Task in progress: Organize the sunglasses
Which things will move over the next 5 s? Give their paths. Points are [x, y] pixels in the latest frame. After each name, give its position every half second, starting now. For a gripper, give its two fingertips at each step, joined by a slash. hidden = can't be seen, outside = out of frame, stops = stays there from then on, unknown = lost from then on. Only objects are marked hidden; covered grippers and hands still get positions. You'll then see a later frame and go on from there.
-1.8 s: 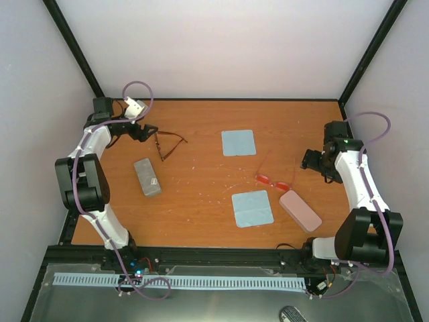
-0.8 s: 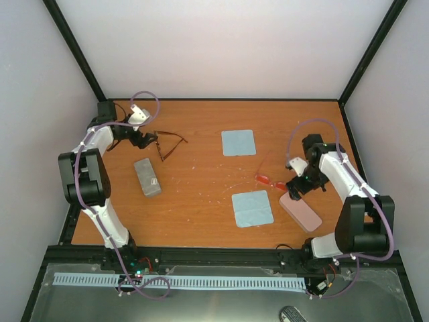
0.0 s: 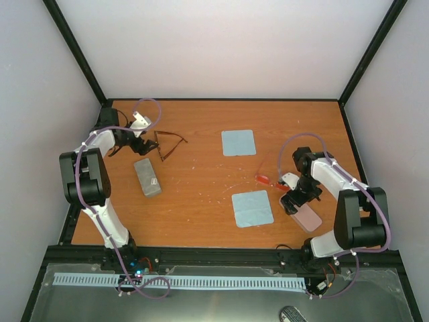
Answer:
pink glasses case: [300, 211] [299, 205] [298, 200] [271, 178] [235, 150] [216, 142] [210, 144] [211, 150] [211, 158] [210, 164] [210, 166]
robot's left gripper: [146, 132]/[157, 145] [146, 132]/[157, 145] [147, 131]/[158, 144] [169, 123]/[178, 137] [188, 114]/[194, 130] [195, 119]/[200, 135] [194, 122]/[201, 138] [189, 124]/[199, 142] [163, 120]/[177, 134] [148, 125]/[163, 137] [148, 125]/[163, 137]
robot's right gripper: [288, 213]/[306, 200] [290, 210]/[302, 202] [289, 204]/[302, 196] [274, 165]/[288, 158] [227, 146]/[238, 142] [207, 139]/[216, 133] [206, 141]/[214, 135] [205, 147]/[212, 142] [209, 149]/[215, 146] [207, 157]/[213, 157] [206, 160]/[216, 161]

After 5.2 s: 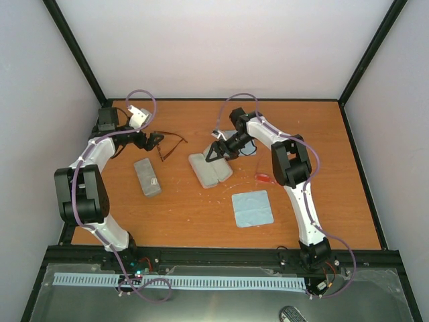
pink glasses case: [210, 166] [211, 166] [211, 166] [209, 168] [209, 160] [211, 149] [215, 144] [216, 145] [219, 147] stops
robot's left gripper: [148, 125]/[163, 137] [159, 125]/[172, 138] [160, 126]/[173, 140] [157, 128]/[171, 142] [157, 128]/[171, 142] [155, 126]/[171, 140] [155, 127]/[170, 141] [154, 126]/[170, 140] [151, 125]/[167, 139] [148, 126]/[165, 139] [148, 127]/[164, 141]
robot's right gripper: [207, 161]/[218, 162] [218, 150]/[234, 145] [207, 180]/[207, 179] [215, 180]/[216, 180] [222, 164]/[222, 164] [221, 155]/[221, 154] [214, 159]/[214, 158] [213, 161]/[215, 157] [193, 136]/[199, 131] [207, 142]/[217, 138] [201, 143]/[212, 140]

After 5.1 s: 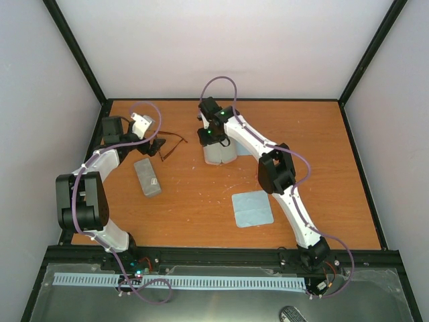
pink glasses case: [220, 146] [217, 148] [211, 157] [210, 167] [204, 159] [205, 156] [206, 152] stops
robot's left gripper: [148, 127]/[164, 141] [148, 129]/[164, 142] [148, 131]/[164, 144] [148, 133]/[165, 146] [147, 132]/[164, 146] [147, 132]/[164, 145] [162, 128]/[174, 141] [205, 151]/[211, 167] [211, 157]/[218, 172] [216, 156]/[223, 171] [226, 164]/[232, 179]
robot's right gripper: [201, 143]/[211, 141] [204, 150]/[205, 149] [203, 168]/[203, 167] [209, 181]/[209, 180] [204, 171]/[205, 167] [207, 171]/[208, 163] [220, 150]/[222, 147] [254, 185]/[261, 183] [261, 194]/[269, 193] [261, 191]/[266, 190] [263, 191]/[264, 191]

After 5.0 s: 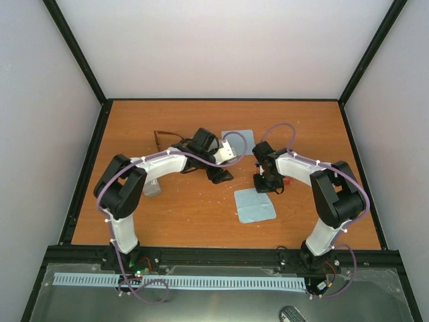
robot's left gripper: [227, 164]/[233, 179] [231, 177]/[235, 189] [231, 179]/[235, 191] [233, 182]/[237, 194] [238, 185]/[241, 195] [237, 183]/[240, 192] [236, 185]/[238, 194] [233, 190]/[234, 197] [235, 193]/[235, 193] [231, 191]/[231, 191] [229, 187]/[232, 196]

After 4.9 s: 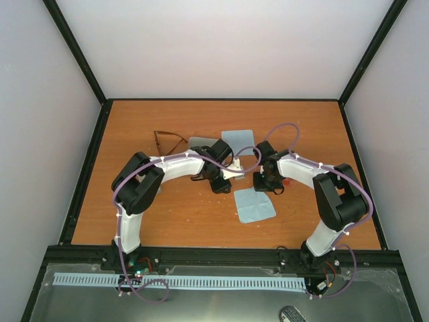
light blue cleaning cloth: [255, 205] [255, 205] [255, 205] [252, 202] [241, 194] [238, 190] [237, 194] stops
robot's left gripper: [226, 185]/[229, 193] [233, 191]/[236, 200] [238, 193]/[239, 195] [236, 194]/[236, 194] [224, 181]/[224, 181] [226, 174]/[226, 174] [222, 188]/[222, 188] [223, 193]/[223, 195] [222, 195]/[223, 197] [222, 196]/[223, 199] [222, 197]/[223, 200]
robot's right gripper: [262, 189]/[262, 189] [264, 190]/[264, 190] [264, 190]/[265, 190] [264, 189]/[264, 190] [253, 179]/[253, 179] [252, 181]/[252, 181] [251, 184]/[252, 184] [248, 193]/[252, 193] [248, 193]/[252, 193] [249, 195]/[254, 195] [251, 190]/[255, 190]

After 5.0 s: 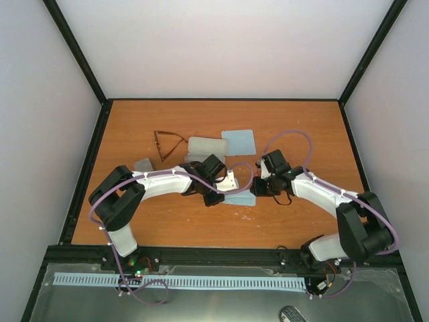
robot's left gripper: [222, 197]/[223, 200] [223, 188]/[224, 191] [222, 190]/[223, 193] [220, 189]/[221, 191] [219, 189]/[220, 191] [217, 188]/[218, 191] [220, 189]/[221, 191] [223, 188]/[224, 191] [223, 187]/[224, 191] [223, 187]/[224, 191] [221, 176]/[226, 188]
robot's right gripper: [251, 190]/[255, 190] [246, 181]/[249, 181] [239, 185]/[243, 185] [233, 185]/[237, 185] [231, 186]/[234, 186] [231, 190]/[233, 190] [235, 202]/[237, 201] [242, 205]/[250, 204] [252, 203]/[261, 202] [249, 199]/[253, 199] [250, 199]/[251, 199]

